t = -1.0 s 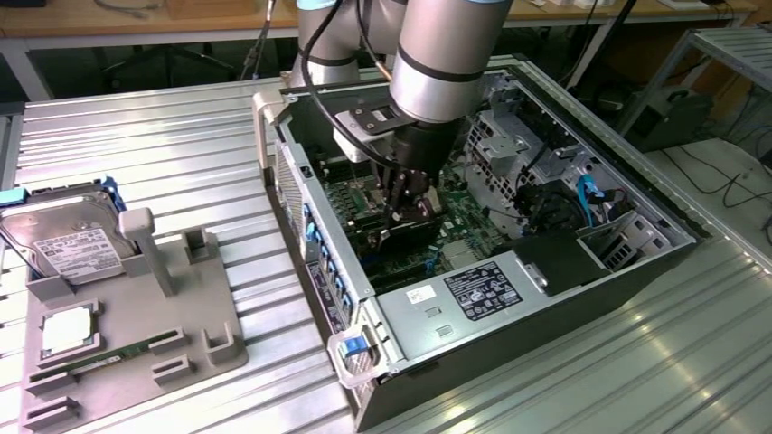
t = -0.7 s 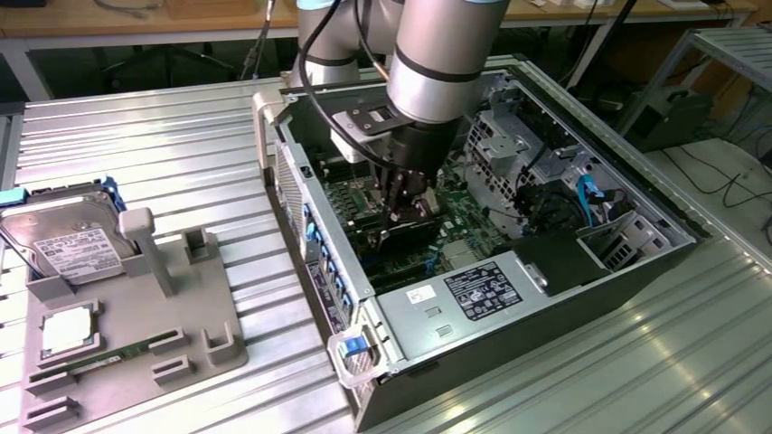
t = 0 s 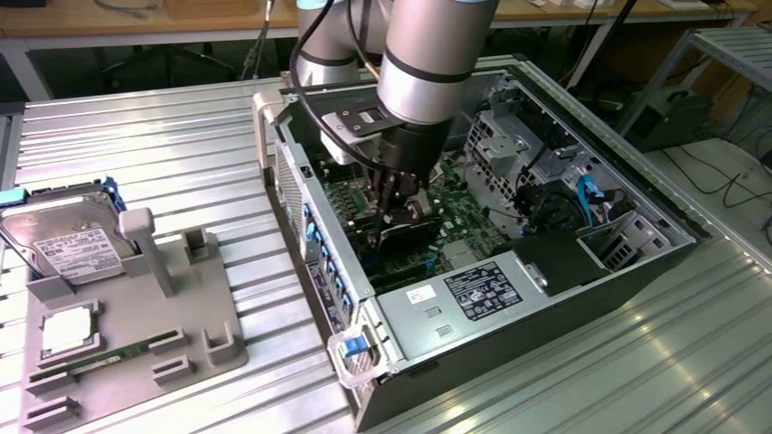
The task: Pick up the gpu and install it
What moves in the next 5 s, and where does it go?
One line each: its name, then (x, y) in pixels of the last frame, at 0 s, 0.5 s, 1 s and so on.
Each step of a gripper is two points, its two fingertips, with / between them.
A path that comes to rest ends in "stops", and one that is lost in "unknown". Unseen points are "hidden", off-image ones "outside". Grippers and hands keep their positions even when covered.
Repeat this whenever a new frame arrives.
gripper: (383, 225)/(383, 225) (374, 226)/(374, 226) (371, 228)/(371, 228) (367, 231)/(367, 232) stops

